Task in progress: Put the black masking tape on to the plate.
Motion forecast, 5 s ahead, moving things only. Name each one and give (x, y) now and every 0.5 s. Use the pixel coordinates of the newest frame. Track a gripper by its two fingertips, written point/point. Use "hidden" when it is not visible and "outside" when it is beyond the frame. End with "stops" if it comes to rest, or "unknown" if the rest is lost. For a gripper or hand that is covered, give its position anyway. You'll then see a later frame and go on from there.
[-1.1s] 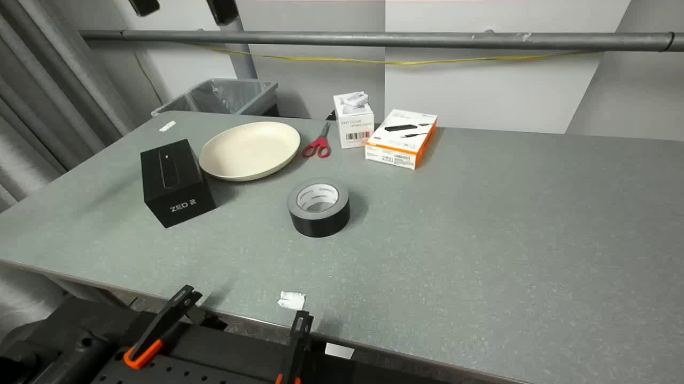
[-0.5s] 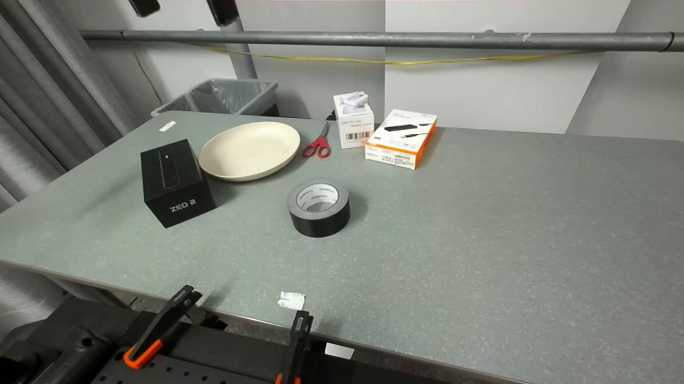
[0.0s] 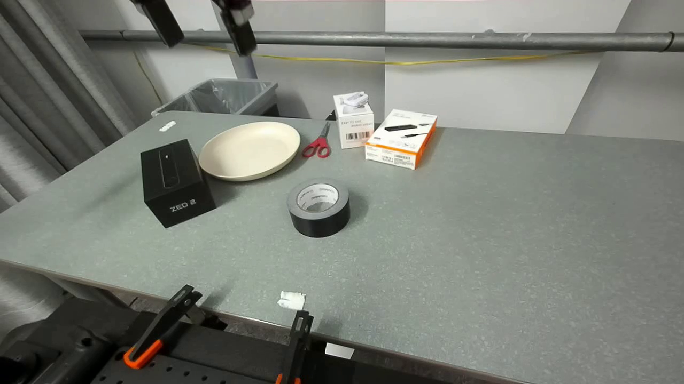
black tape roll: (318, 208) (318, 208) (318, 208) (318, 208) (318, 208) (314, 203) (307, 194) (287, 159) (274, 145) (265, 141) (253, 133)
robot gripper: (175, 44)/(246, 54) (245, 113)/(298, 126) (258, 145)/(307, 159) (271, 163)/(314, 176) (283, 182)/(322, 194) (288, 189)/(315, 198) (286, 191)/(297, 194) (266, 158)/(274, 161) (254, 145)/(262, 147) (246, 140)/(254, 142) (236, 132)/(243, 134)

